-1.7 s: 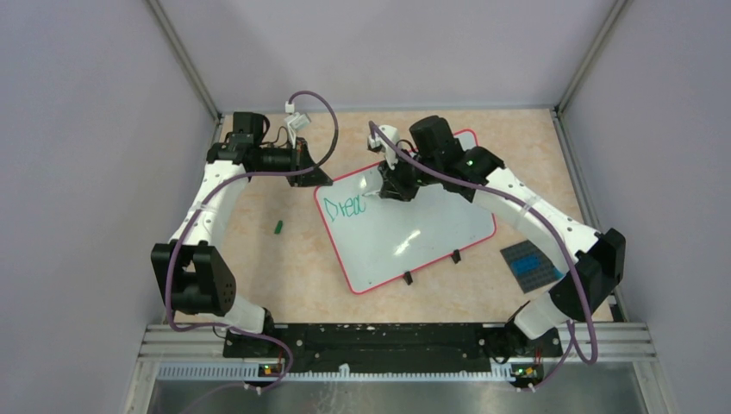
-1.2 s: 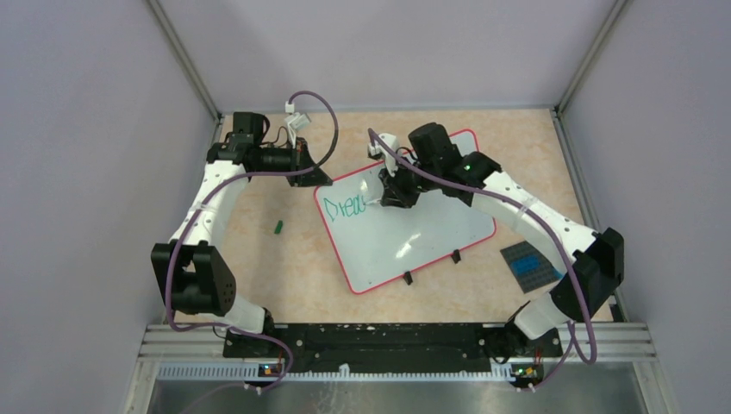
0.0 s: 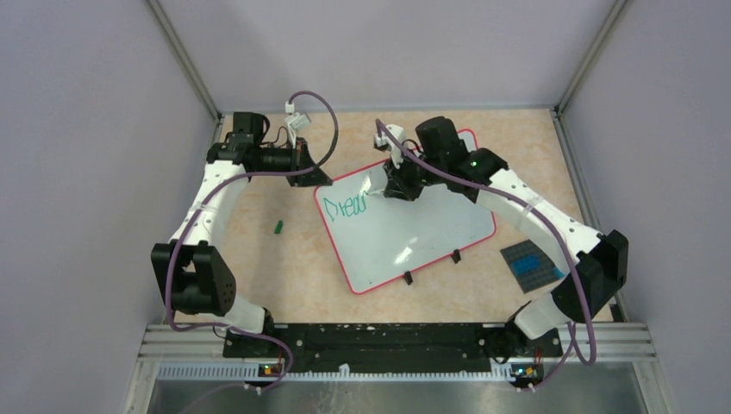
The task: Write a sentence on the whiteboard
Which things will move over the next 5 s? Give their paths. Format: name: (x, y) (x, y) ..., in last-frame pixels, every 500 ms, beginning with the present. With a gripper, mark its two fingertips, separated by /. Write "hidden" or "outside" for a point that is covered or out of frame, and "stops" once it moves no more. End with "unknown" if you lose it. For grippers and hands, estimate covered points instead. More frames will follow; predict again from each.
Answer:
white marker pen: (386, 191) (389, 201) (388, 193) (393, 190) (397, 190) (401, 190) (402, 189) (398, 187) (403, 194) (404, 199) (401, 202)
robot's right gripper: (386, 191)/(387, 190) (389, 202)/(390, 200) (387, 192)/(388, 190) (394, 192)/(395, 190) (395, 204)/(396, 202) (403, 193)/(404, 191) (401, 186)/(402, 184) (395, 187)/(396, 185) (401, 198)/(402, 197) (406, 204)/(407, 202) (399, 204)/(400, 202)

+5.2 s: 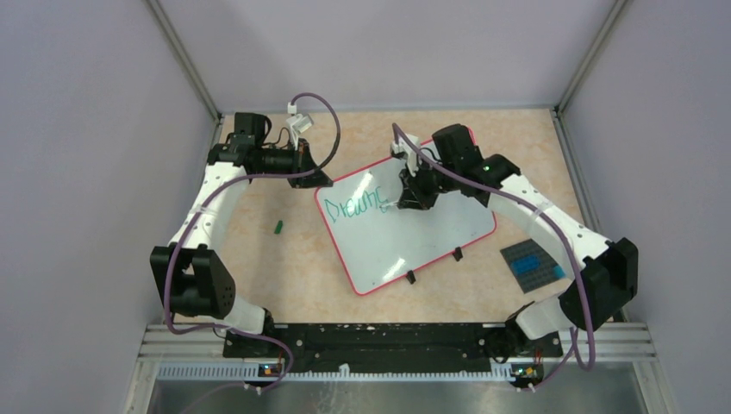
white marker pen: (400, 204) (418, 191) (416, 185) (415, 184) (415, 194) (416, 191) (417, 183) (419, 191) (421, 188) stops
robot's right gripper: (400, 203)/(401, 201) (417, 191)/(419, 189) (418, 187)/(419, 185) (410, 182)/(411, 181) (409, 195)/(410, 194) (416, 195)/(418, 193) (416, 181)/(418, 180) (417, 192)/(419, 190) (422, 189)/(423, 187) (420, 183)/(421, 181) (420, 181)/(422, 179)

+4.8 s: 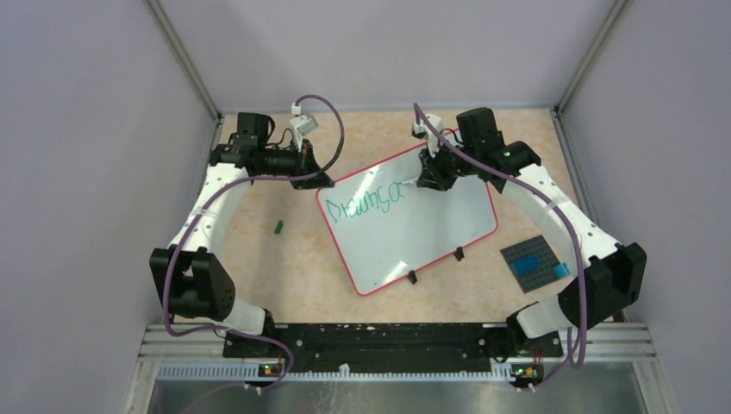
white marker pen: (420, 181) (426, 188) (427, 193) (426, 183) (431, 183) (432, 186) (431, 186) (432, 185) (435, 174) (432, 183) (434, 193)
robot's right gripper: (419, 181)/(420, 180) (426, 191)/(427, 189) (427, 194)/(428, 192) (427, 182)/(428, 180) (430, 183)/(431, 181) (432, 189)/(433, 187) (431, 187)/(432, 185) (433, 186)/(434, 184) (437, 172)/(438, 170) (428, 179)/(430, 177) (433, 193)/(434, 191)

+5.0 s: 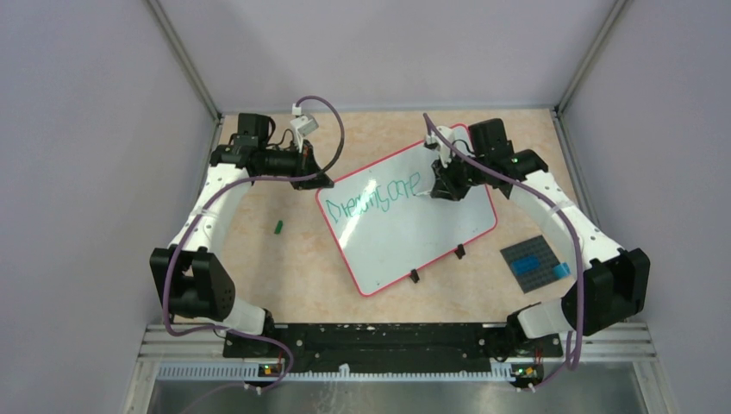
white marker pen: (434, 193) (442, 183) (414, 215) (394, 249) (383, 244) (383, 240) (386, 237) (389, 240) (394, 253) (391, 262) (393, 244)
robot's right gripper: (433, 193)/(435, 191) (442, 183)/(443, 181) (413, 215)/(414, 213) (388, 258)/(388, 256) (381, 242)/(382, 239) (382, 240)/(383, 238) (386, 235)/(387, 233) (387, 235)/(387, 233) (393, 254)/(393, 252) (389, 263)/(389, 260) (392, 243)/(392, 241)

